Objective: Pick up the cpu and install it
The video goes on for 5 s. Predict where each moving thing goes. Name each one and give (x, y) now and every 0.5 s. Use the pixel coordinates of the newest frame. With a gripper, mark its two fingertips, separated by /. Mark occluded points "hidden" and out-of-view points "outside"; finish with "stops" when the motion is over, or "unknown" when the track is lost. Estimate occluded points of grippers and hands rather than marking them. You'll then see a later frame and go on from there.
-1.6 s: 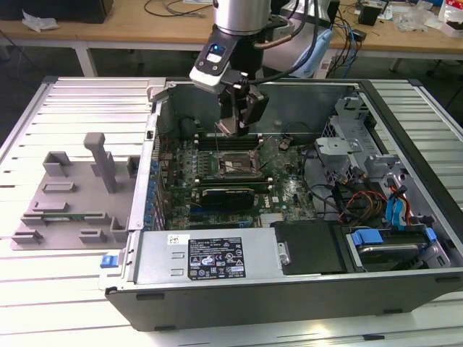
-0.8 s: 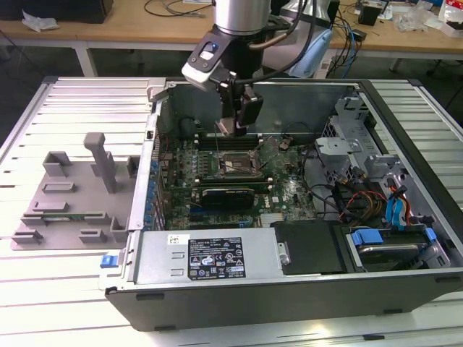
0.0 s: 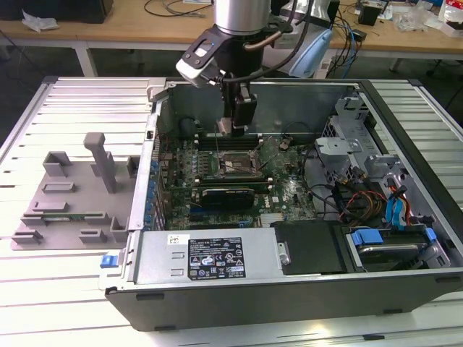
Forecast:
silver square CPU: (231, 127) (232, 129) (233, 130) (233, 131) (234, 134) (234, 137) (234, 141) (234, 144) (234, 146) stops
gripper: (236, 137)/(231, 121) (235, 137)/(231, 122) (237, 140)/(233, 124) (238, 142)/(234, 127) (238, 145)/(235, 129) (238, 148)/(235, 132) (238, 152)/(234, 136) (237, 155)/(234, 139) (236, 157)/(233, 142) stops

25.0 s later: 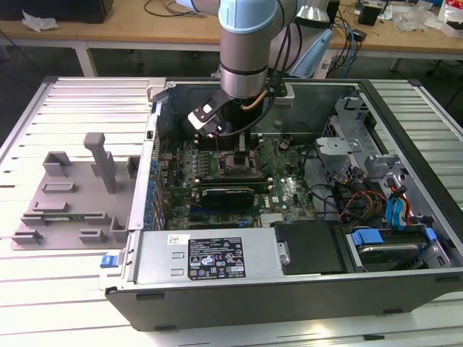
gripper: (239, 162)/(239, 162) (239, 163)/(239, 163) (239, 163)/(239, 163) (239, 163)/(239, 163) (240, 161)/(240, 161) (240, 156)/(240, 156) (241, 149)/(241, 148) stops

